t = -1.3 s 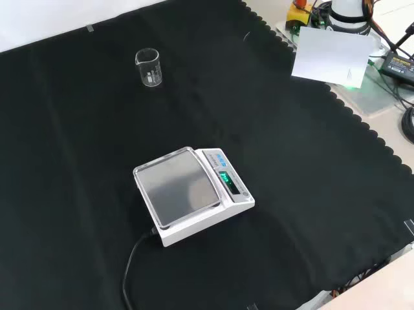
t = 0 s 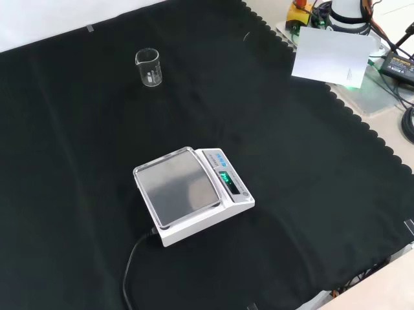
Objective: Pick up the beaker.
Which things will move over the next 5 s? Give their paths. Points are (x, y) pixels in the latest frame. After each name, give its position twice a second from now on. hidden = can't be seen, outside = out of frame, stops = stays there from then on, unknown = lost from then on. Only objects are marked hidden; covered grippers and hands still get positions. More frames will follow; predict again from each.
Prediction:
robot's hand: outside outside (162, 5) (154, 3) (143, 28) (144, 67) (144, 69) (144, 67) (146, 72) (149, 71) (157, 70)

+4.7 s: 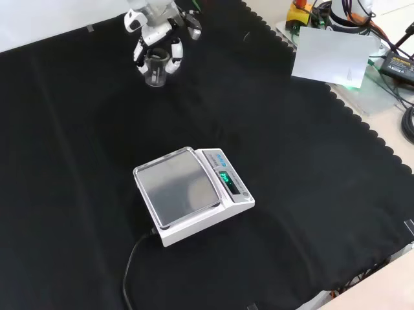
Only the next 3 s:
clear glass beaker: (156, 67) (158, 63) (153, 53) (158, 58) (165, 67) (173, 76) (183, 87)
robot's hand: (153, 70) (157, 69) (152, 58) (157, 62) (167, 74) (175, 82) (187, 92)

